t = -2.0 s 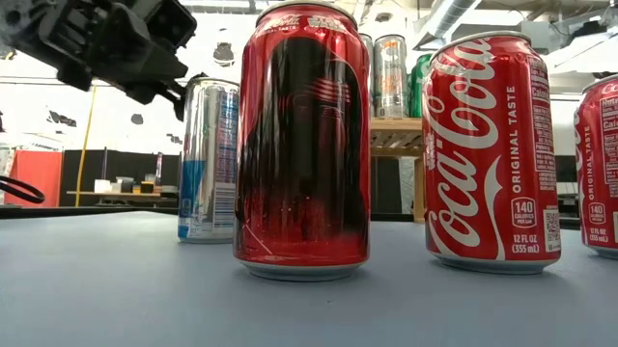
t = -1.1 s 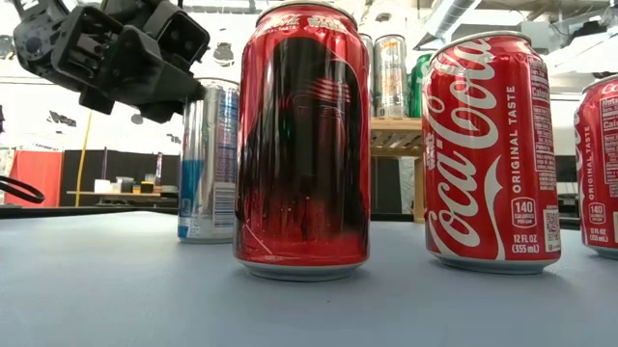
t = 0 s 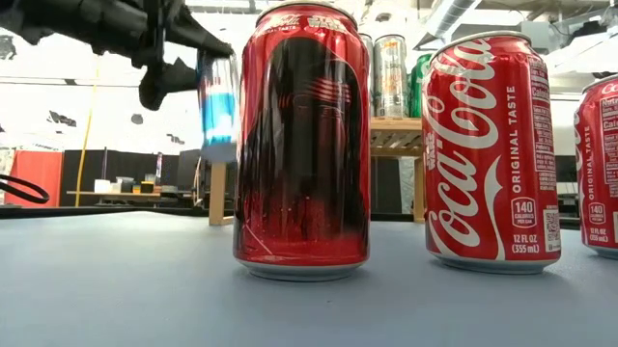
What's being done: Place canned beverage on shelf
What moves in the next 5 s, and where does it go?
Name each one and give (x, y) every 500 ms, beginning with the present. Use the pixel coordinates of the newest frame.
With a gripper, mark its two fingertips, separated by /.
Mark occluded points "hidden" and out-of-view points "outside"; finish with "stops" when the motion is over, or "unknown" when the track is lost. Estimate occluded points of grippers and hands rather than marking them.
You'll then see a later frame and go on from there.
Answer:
blue and silver Red Bull can: (219, 106) (237, 67) hidden hidden hidden hidden hidden hidden hidden hidden hidden
robot's left gripper: (229, 78)/(233, 52) (234, 30)/(250, 14) (268, 40)/(288, 31) (287, 35)/(308, 24) (298, 46)/(320, 37) (301, 45)/(323, 36) (314, 50)/(336, 41) (319, 53)/(340, 44) (317, 56)/(339, 47) (318, 61)/(340, 52) (319, 61)/(344, 52)

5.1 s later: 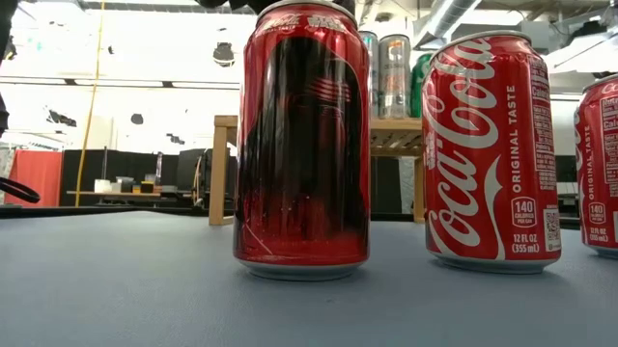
robot's left gripper: (321, 60)/(347, 51) (316, 53)/(343, 48) (314, 42)/(341, 36) (303, 3)/outside (284, 50)/(287, 48) (295, 72)/(296, 72) (310, 75)/(310, 75) (309, 55)/(309, 55) (279, 28)/(279, 28) (279, 32)/(279, 32) (278, 34)/(278, 34)
robot's right gripper: outside outside outside outside outside outside outside outside (370, 1)/(368, 5) (367, 40)/(367, 40) (369, 53)/(369, 53)

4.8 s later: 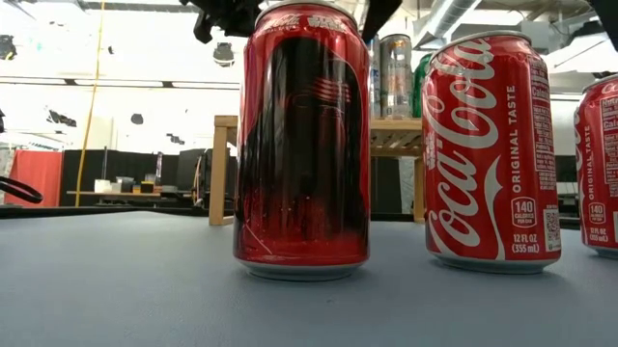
robot's right gripper: (369, 49)/(369, 49) (366, 54)/(366, 54) (358, 51)/(358, 51) (381, 15)/(381, 15) (379, 23)/(379, 23) outside outside (445, 19)/(445, 19) (410, 56)/(410, 56) (401, 64)/(401, 64) (392, 61)/(392, 61)

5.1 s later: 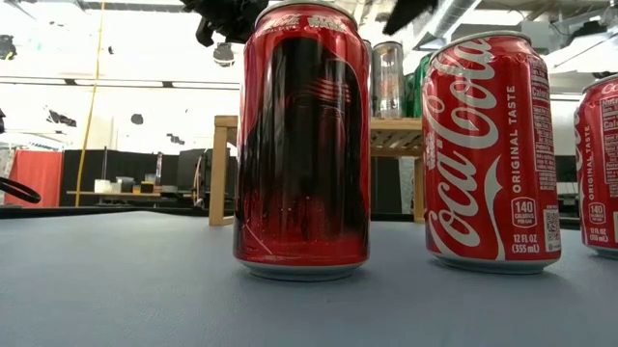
robot's left gripper: (278, 41)/(278, 41) (279, 40)/(279, 40) (279, 41)/(279, 41) (285, 38)/(285, 38) (321, 66)/(321, 66) (318, 78)/(318, 78) (316, 79)/(316, 79) (317, 80)/(317, 80) (311, 67)/(311, 67) (309, 72)/(309, 72) (308, 75)/(308, 75)
robot's right gripper: (389, 45)/(389, 45) (361, 44)/(361, 44) (359, 61)/(359, 61) (361, 52)/(361, 52) outside outside (398, 3)/(398, 3) (400, 1)/(400, 1) outside (463, 72)/(463, 72) (449, 101)/(449, 101)

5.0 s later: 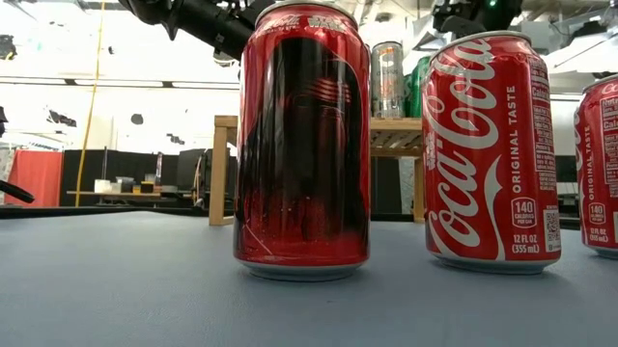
red Star Wars Coca-Cola can: (303, 143) (303, 143) (303, 143) (303, 143) (303, 143) (303, 143) (303, 143) (303, 143) (296, 146) (259, 155) (218, 142)
robot's left gripper: (308, 75)/(308, 75) (307, 77)/(307, 77) (272, 27)/(272, 27) outside outside outside (326, 44)/outside (314, 45)/outside (320, 78)/(324, 34) (262, 121)/(254, 111) (236, 81)/(156, 67)
robot's right gripper: (449, 101)/(449, 101) (443, 99)/(443, 99) (489, 32)/(489, 32) outside/(587, 11) outside outside outside outside outside outside outside

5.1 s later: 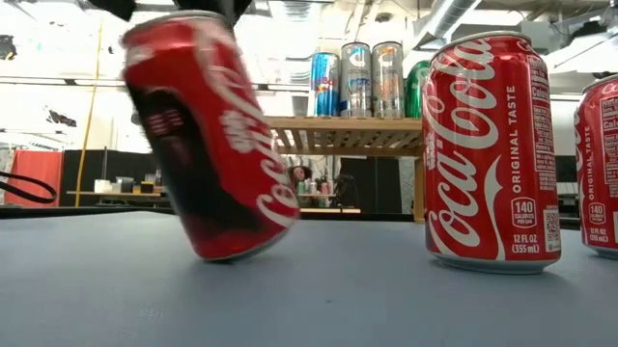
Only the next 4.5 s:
red Star Wars Coca-Cola can: (210, 138) (152, 157) (93, 177) (34, 197) (29, 197) (38, 193) (62, 192) (108, 196) (149, 194) (222, 187)
robot's left gripper: (233, 62)/(143, 35) (237, 28)/outside outside (65, 95)/outside (24, 106)/outside (51, 205)/outside (94, 223)/outside (162, 219)/(63, 245) (140, 214)/(48, 217) (264, 109)/(228, 90)
robot's right gripper: outside outside outside/(609, 9) outside/(559, 16) outside/(558, 18) outside/(564, 14) outside/(564, 14) outside/(564, 14) outside/(558, 15) outside/(557, 15)

